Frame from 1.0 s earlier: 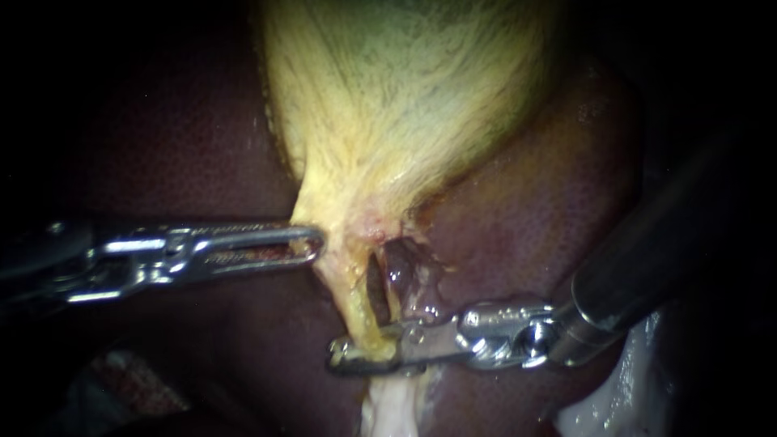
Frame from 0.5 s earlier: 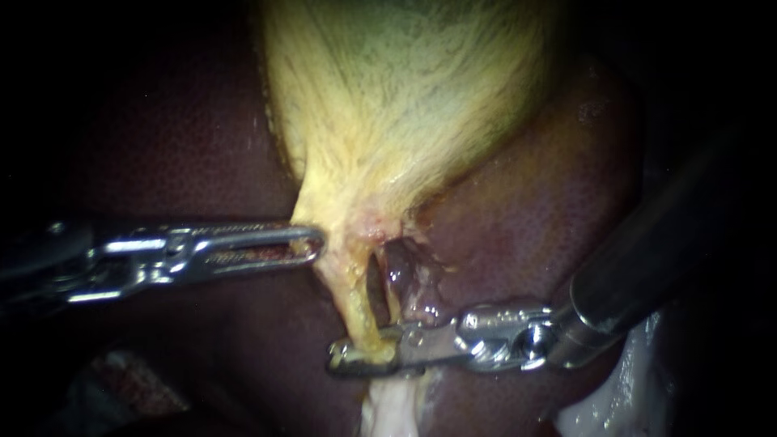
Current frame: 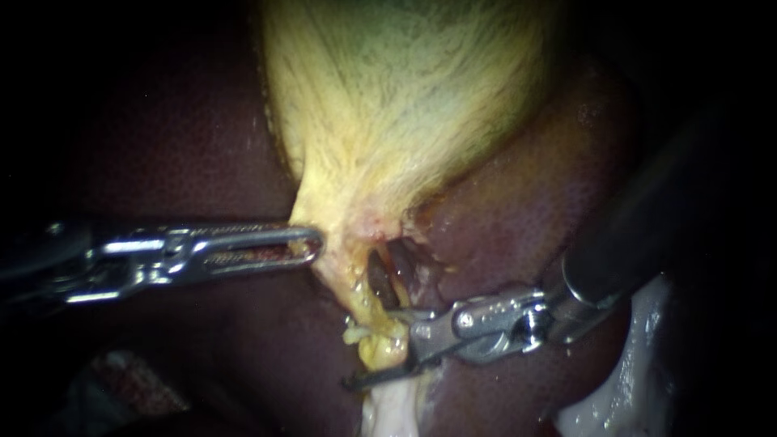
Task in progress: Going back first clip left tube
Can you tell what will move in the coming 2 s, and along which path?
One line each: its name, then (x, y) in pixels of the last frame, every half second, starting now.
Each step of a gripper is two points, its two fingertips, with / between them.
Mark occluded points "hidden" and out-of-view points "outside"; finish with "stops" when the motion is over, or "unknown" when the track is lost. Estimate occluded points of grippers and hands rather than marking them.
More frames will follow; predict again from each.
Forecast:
left gripper: (322, 237)/(318, 251) (320, 234)/(317, 249) (319, 232)/(315, 246) (332, 230)/(328, 244) (356, 224)/(352, 241)
right gripper: (350, 320)/(344, 385) (392, 292)/(388, 361) (434, 263)/(432, 337) (456, 250)/(457, 328) (460, 248)/(464, 328)

